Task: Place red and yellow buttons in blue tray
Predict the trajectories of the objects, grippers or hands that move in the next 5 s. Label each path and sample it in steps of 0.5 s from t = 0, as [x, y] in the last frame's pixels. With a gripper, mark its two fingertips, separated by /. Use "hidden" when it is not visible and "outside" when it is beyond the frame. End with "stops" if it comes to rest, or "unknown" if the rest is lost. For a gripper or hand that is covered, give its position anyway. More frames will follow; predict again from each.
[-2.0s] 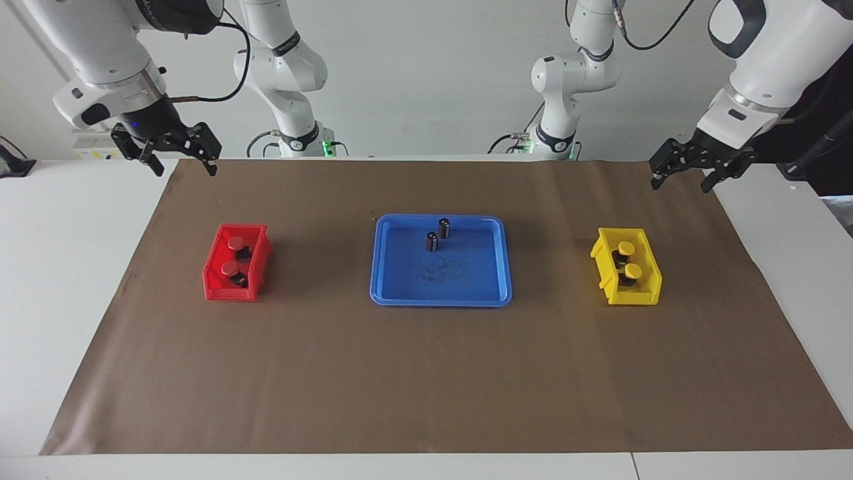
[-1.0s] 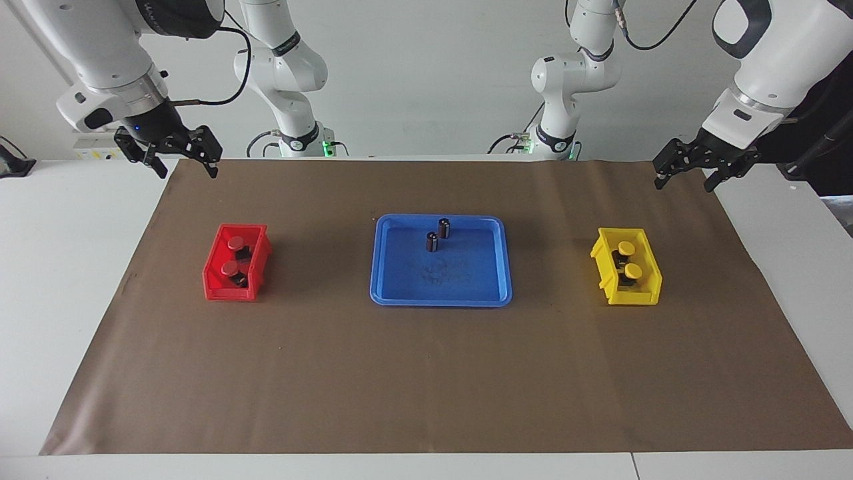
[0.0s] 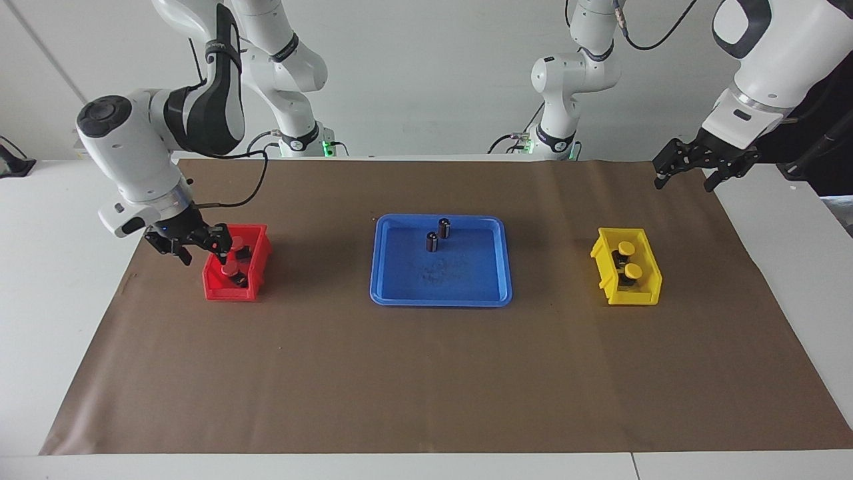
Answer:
red push button: [233, 273] [233, 273] [233, 273] [231, 272] [225, 269] [260, 268] [363, 269] [417, 270] [423, 272] [430, 273] [432, 273]
yellow push button: [630, 275] [630, 275] [630, 275] [630, 275] [630, 275] [630, 275] [630, 275] [630, 275] [630, 275] [630, 275] [588, 270]
robot's left gripper: [661, 185]/[708, 187] [661, 185]/[707, 187] [660, 185]/[706, 187] [657, 183]/[702, 185] [658, 183]/[703, 184] [660, 223]/[698, 222] [643, 267]/[675, 265] [632, 271]/[660, 269] [624, 272]/[652, 270] [626, 275]/[643, 274] [631, 250]/[648, 248]
robot's right gripper: [190, 263]/[223, 262] [205, 279]/[235, 279] [213, 278]/[241, 276] [216, 275]/[243, 274] [219, 275]/[237, 273] [212, 256]/[233, 254] [372, 265]/[391, 267] [424, 275]/[441, 277] [423, 272]/[441, 275] [353, 258]/[394, 266] [227, 238]/[270, 238]

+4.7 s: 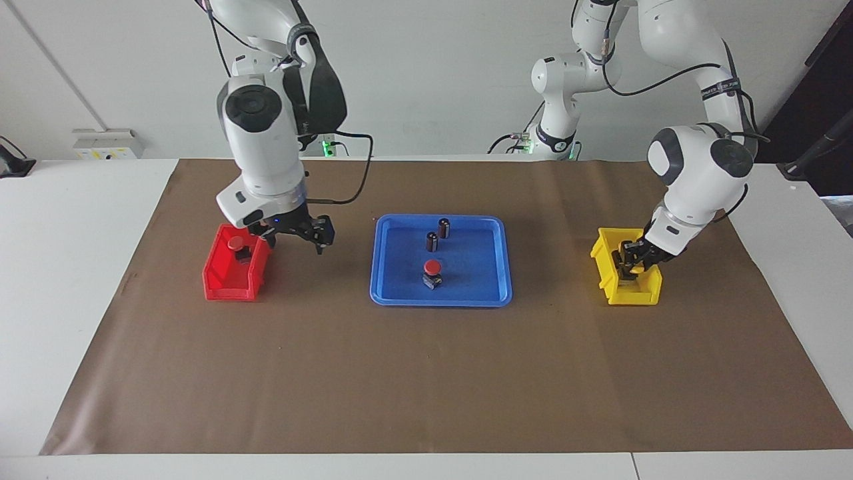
red push button: [240, 248] [240, 248] [240, 248] [240, 248] [240, 248] [240, 248] [238, 247] [232, 241] [313, 252] [377, 266] [392, 274]
yellow push button: [632, 272] [547, 267] [479, 266] [465, 274] stops
yellow push button: [622, 253] [622, 253] [622, 253] [622, 253] [622, 253] [622, 253] [622, 253] [622, 253] [626, 253] [612, 248] [561, 249]
robot's left gripper: [630, 268]/[646, 267] [549, 256]/[565, 252] [471, 267]/[485, 263] [461, 274]/[486, 265] [556, 247]/[596, 242] [624, 251]/[661, 248] [623, 249]/[651, 246] [617, 253]/[642, 251] [619, 253]/[638, 251] [645, 236]/[662, 234] [549, 247]/[565, 243]
robot's right gripper: [273, 245]/[317, 250] [206, 242]/[246, 240] [216, 244]/[248, 242] [217, 247]/[247, 244] [222, 247]/[249, 245] [226, 248]/[250, 246] [228, 247]/[248, 245] [223, 242]/[240, 240] [270, 237]/[290, 236] [382, 265]/[400, 265] [384, 269]/[400, 270]

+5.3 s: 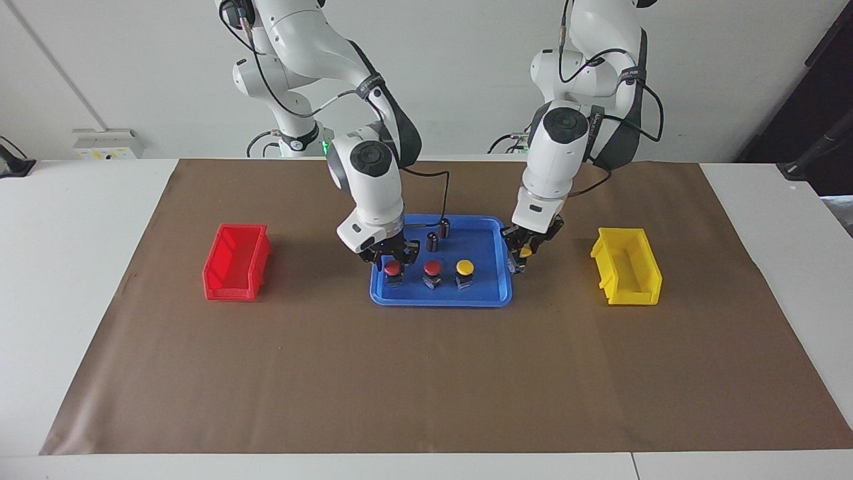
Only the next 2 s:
yellow push button: [521, 257] [503, 264] [493, 268] stops
robot's left gripper: [515, 257]/[530, 253] [495, 265]/[510, 261] [485, 269]/[506, 262] [523, 247]/[563, 242] [608, 217]/[652, 214]
robot's right gripper: [381, 269]/[402, 270] [292, 250]/[334, 257] [216, 199]/[261, 204] [168, 173]/[215, 178] [168, 175]/[216, 179]

